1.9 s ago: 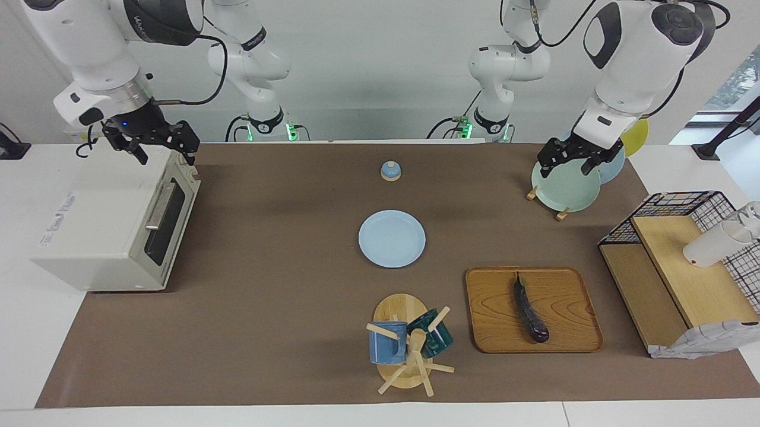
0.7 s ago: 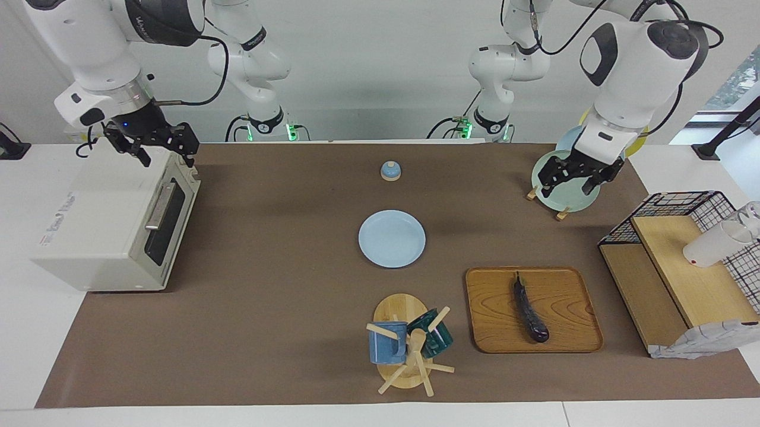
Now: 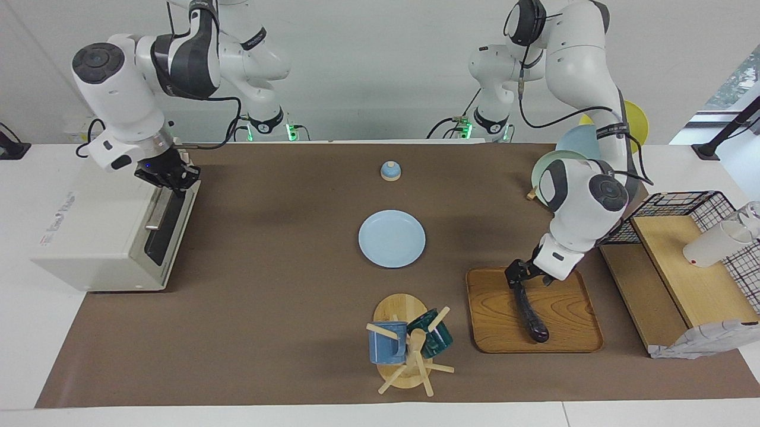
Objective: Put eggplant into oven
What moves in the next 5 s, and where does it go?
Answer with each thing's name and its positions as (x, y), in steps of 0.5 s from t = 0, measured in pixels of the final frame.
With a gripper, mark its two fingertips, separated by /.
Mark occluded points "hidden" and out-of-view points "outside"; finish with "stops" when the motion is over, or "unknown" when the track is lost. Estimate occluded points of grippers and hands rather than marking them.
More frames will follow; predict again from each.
dark purple eggplant: (530, 312) (530, 312) (530, 312) (530, 313) (483, 271) (433, 237) (405, 236) (395, 236) (386, 238) stops
oven door with glass window: (167, 222) (167, 222) (167, 222) (172, 224) (188, 232) (199, 238) (201, 239) stops
robot's left gripper: (514, 287)/(546, 284) (508, 299)/(540, 296) (504, 300)/(529, 298) (511, 298)/(521, 297) (467, 246)/(476, 245) (405, 221)/(415, 221) (387, 228)/(396, 228) (381, 229)/(398, 229) (428, 223)/(462, 222) (528, 214)/(563, 214) (550, 203)/(587, 203)
robot's right gripper: (181, 190)/(181, 190) (156, 193)/(156, 193) (161, 198)/(162, 199) (189, 205)/(190, 206) (228, 226)/(228, 226) (234, 232)/(234, 232) (237, 236)/(237, 237) (258, 239)/(258, 240) (294, 236)/(294, 236) (395, 225)/(398, 226) (415, 234)/(428, 235)

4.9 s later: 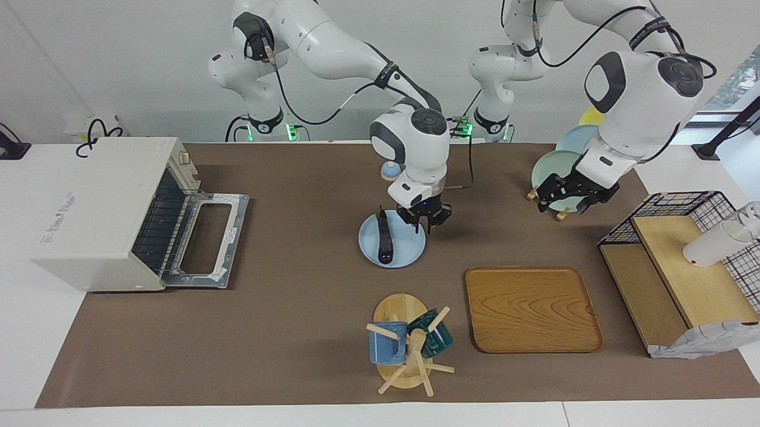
dark purple eggplant: (385, 238) (384, 235) (382, 222) (384, 227) (362, 229) (318, 234) (237, 225) (181, 222) (163, 228) stops
light blue plate: (392, 238) (391, 235) (388, 222) (385, 227) (366, 229) (323, 231) (245, 222) (188, 219) (168, 223) stops
robot's left gripper: (547, 206)/(584, 206) (555, 183)/(594, 182) (560, 177)/(598, 176) (571, 165)/(611, 163) stops
robot's right gripper: (417, 233)/(427, 233) (412, 232)/(424, 232) (416, 230)/(420, 229) (415, 228)/(416, 228) (397, 224)/(398, 224) (339, 226)/(340, 226) (279, 211)/(280, 212) (210, 213)/(211, 213) (196, 218)/(197, 218) (186, 216)/(202, 217) (221, 223)/(221, 223)

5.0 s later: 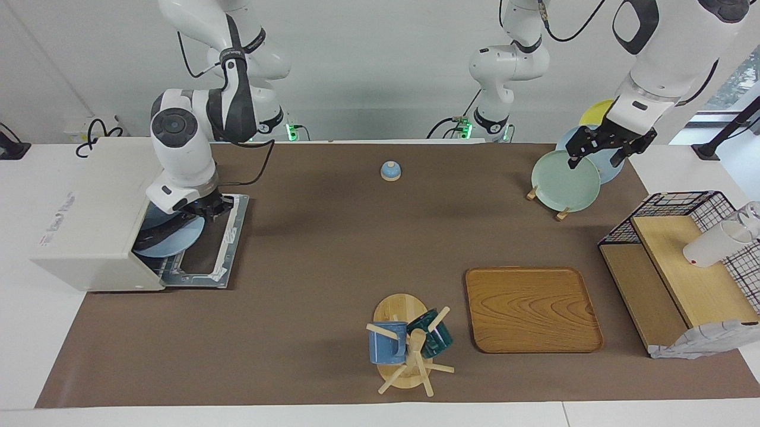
dark purple eggplant: (164, 230) (164, 230) (164, 230) (164, 230) (155, 223) (146, 225) hidden hidden hidden hidden hidden
light blue plate: (169, 225) (169, 226) (169, 227) (169, 227) (156, 224) (142, 227) stops
oven door with glass window: (207, 240) (204, 241) (204, 241) (202, 240) (189, 233) (174, 224) (170, 222) stops
robot's right gripper: (219, 221)/(219, 221) (241, 244)/(241, 244) (239, 244)/(240, 244) (237, 244)/(237, 244) (215, 223)/(215, 223) (175, 206)/(175, 206) (158, 161)/(171, 162) (168, 153)/(185, 152) (158, 144)/(202, 142) (157, 146)/(202, 145) (149, 149)/(193, 149)

